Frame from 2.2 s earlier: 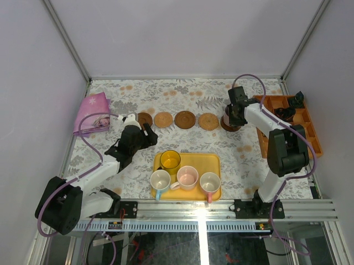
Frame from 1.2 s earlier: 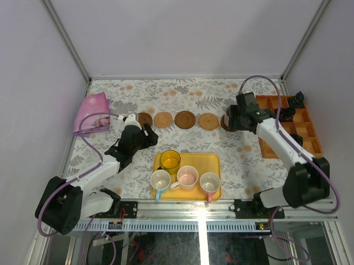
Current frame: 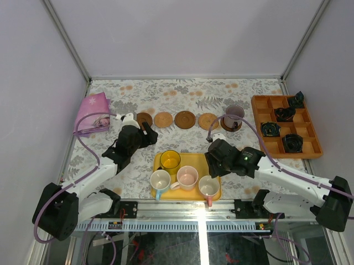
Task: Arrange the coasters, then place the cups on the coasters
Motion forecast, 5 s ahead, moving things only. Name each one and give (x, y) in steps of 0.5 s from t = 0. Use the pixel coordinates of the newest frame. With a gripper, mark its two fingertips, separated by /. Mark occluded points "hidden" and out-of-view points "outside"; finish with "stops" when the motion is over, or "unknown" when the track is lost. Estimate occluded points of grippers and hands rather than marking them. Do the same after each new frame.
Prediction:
coral pink mug with white interior: (209, 188) (207, 186) (207, 186) (207, 186) (207, 186) (207, 186) (208, 184) (206, 175) (205, 160) (205, 157) (205, 157)
robot's right gripper: (209, 173)/(218, 170) (212, 172)/(221, 169) (213, 167)/(227, 163) (210, 185)/(227, 178) (206, 192)/(222, 183) (207, 182)/(224, 174) (215, 178)/(217, 177) (216, 168)/(216, 168) (215, 156)/(215, 156) (206, 156)/(218, 154) (200, 156)/(219, 153)

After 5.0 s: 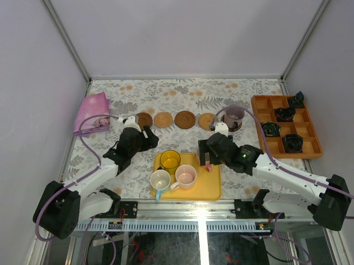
coral pink mug with white interior: (205, 157) (205, 156) hidden hidden hidden (205, 142) hidden hidden (209, 114) stops
robot's right gripper: (200, 158)/(219, 154) (199, 169)/(218, 164) (201, 167)/(214, 164) (203, 167)/(212, 165) (206, 166)/(209, 165) (207, 147)/(209, 147) (212, 129)/(214, 129) (211, 123)/(213, 123) stops

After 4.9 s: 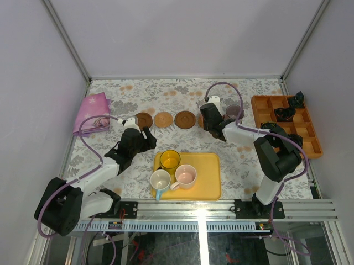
pale pink cup: (185, 177) (185, 177) (185, 177) (185, 177) (186, 178) (190, 173) (196, 163) (199, 165) stops
robot's right gripper: (208, 123)/(210, 123) (205, 123)/(215, 123) (205, 118)/(219, 118) (190, 152)/(206, 147) (190, 171)/(198, 167) (200, 171)/(201, 171) (198, 159)/(210, 150) (195, 148)/(212, 141) (193, 148)/(197, 146) (186, 147)/(186, 147) (184, 153)/(184, 153)

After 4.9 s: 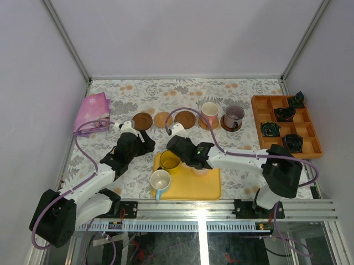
pale pink cup: (199, 165) (201, 165) (205, 166) hidden (212, 166) hidden hidden hidden hidden (207, 157) (200, 143)
robot's right gripper: (185, 150)/(185, 150) (186, 161)/(186, 161) (192, 167)/(192, 167) (204, 176)/(207, 175) (204, 173)/(218, 166) (205, 178)/(225, 172) (200, 177)/(218, 172) (205, 175)/(215, 173) (209, 173)/(212, 172) (209, 171)/(212, 170) (201, 155)/(204, 155)

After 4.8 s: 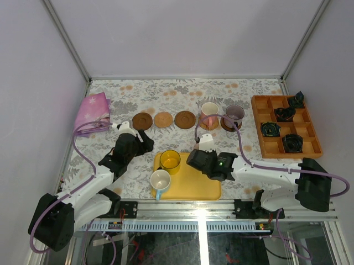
pale pink cup: (204, 151) (195, 130) (186, 114) stops
robot's left gripper: (142, 144)/(154, 141) (141, 144)/(152, 140) (139, 144)/(151, 140) (139, 144)/(151, 140) (139, 144)/(151, 141) (140, 145)/(151, 141) (140, 145)/(152, 142) (140, 146)/(152, 142) (140, 145)/(152, 141) (144, 145)/(155, 142) (154, 154)/(166, 154)
robot's right gripper: (206, 164)/(209, 163) (198, 142)/(201, 141) (188, 124)/(190, 123) (186, 121)/(188, 121) (186, 122)/(189, 122) (186, 122)/(189, 122) (186, 123)/(189, 122) (183, 122)/(192, 121) (182, 120)/(194, 118) (184, 128)/(196, 126) (185, 136)/(197, 133)

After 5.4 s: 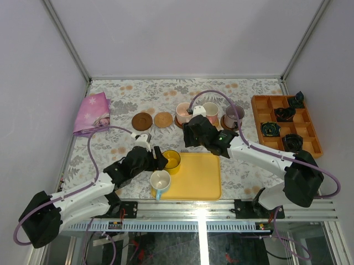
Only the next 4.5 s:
yellow glass cup: (170, 162) (170, 162) (177, 164) (186, 163) (186, 163) (186, 163) (186, 163) (189, 161) (192, 159) (193, 158)
robot's left gripper: (157, 160)/(168, 161) (163, 158)/(169, 159) (174, 155)/(179, 157) (184, 153)/(187, 154) (178, 146)/(188, 149) (165, 144)/(177, 148) (162, 149)/(173, 153) (167, 153)/(178, 158) (172, 158)/(181, 164) (177, 159)/(185, 167)
robot's right gripper: (184, 139)/(195, 136) (184, 139)/(195, 136) (186, 139)/(197, 136) (187, 139)/(198, 136) (189, 139)/(200, 136) (192, 145)/(203, 141) (191, 155)/(198, 152) (196, 154)/(199, 153) (199, 150)/(202, 148) (199, 142)/(206, 139)

